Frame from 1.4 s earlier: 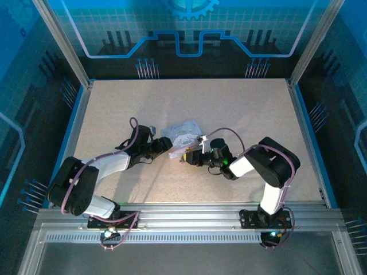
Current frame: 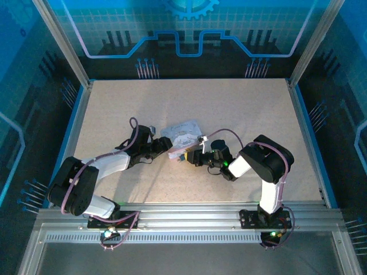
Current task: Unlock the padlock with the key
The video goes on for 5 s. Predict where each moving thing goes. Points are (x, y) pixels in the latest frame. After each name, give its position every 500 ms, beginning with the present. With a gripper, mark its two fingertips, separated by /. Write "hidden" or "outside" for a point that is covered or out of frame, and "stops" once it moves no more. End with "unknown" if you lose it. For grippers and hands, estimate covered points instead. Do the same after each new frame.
small blue padlock with keys: (182, 158) (184, 158) (187, 155) (193, 152) (203, 158) (216, 172) (217, 183) (215, 187) (213, 185) (211, 182) (211, 182)
robot's left gripper: (163, 150)/(171, 145) (163, 150)/(171, 145) (162, 150)/(170, 145) (153, 154)/(167, 146) (143, 151)/(159, 143) (141, 153)/(156, 144) (140, 154)/(156, 145) (140, 156)/(156, 147) (140, 157)/(156, 148) (140, 155)/(156, 147) (130, 143)/(147, 137)
robot's right gripper: (185, 154)/(187, 154) (187, 154)/(188, 154) (192, 152)/(192, 152) (196, 149)/(196, 149) (206, 150)/(206, 150) (220, 168)/(221, 168) (220, 181)/(220, 181) (217, 182)/(218, 182) (213, 178)/(213, 178) (209, 168)/(214, 168) (220, 145)/(232, 143)

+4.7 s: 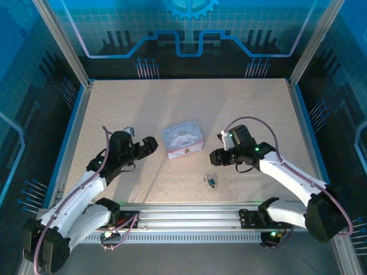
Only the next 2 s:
robot's left gripper: (139, 151)/(154, 143) (123, 137)/(142, 132) (120, 132)/(141, 132) stops
robot's right gripper: (211, 159)/(218, 157) (226, 138)/(241, 135) (240, 135)/(259, 133) (237, 134)/(255, 130) (235, 129)/(253, 125)

